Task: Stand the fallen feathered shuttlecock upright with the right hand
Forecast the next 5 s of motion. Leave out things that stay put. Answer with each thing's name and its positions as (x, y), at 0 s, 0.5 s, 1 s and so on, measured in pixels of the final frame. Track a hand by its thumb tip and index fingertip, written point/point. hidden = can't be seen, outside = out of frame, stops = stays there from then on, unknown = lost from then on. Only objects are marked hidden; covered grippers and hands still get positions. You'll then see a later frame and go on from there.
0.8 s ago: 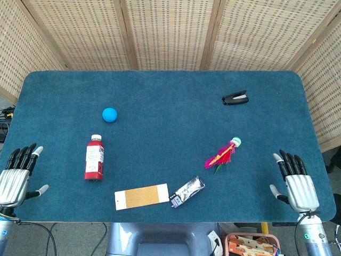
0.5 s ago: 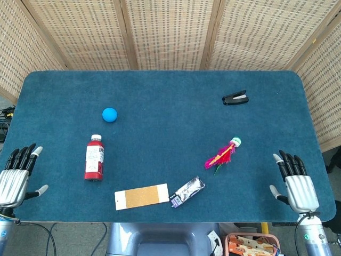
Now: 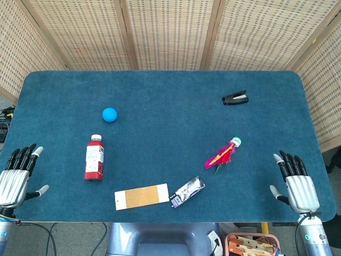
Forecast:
right robot hand: (271, 186)/(274, 155) (268, 185)/(272, 153) (242, 174)/(241, 150) (225, 169)/(222, 148) (217, 169)/(214, 152) (214, 166)/(212, 155) (216, 164)/(214, 155) (218, 163)/(217, 156) (219, 161)/(217, 157) (218, 161)/(217, 158) (221, 150)/(221, 147)

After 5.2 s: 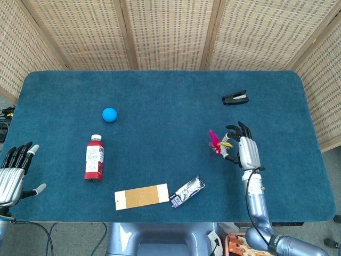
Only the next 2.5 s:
feathered shuttlecock: (222, 146) (232, 141) stops
right robot hand: (222, 146)/(222, 142) (234, 140)/(235, 136) (234, 140)/(234, 137) (235, 140)/(237, 131) (239, 143)/(250, 123) (246, 147)/(264, 122)

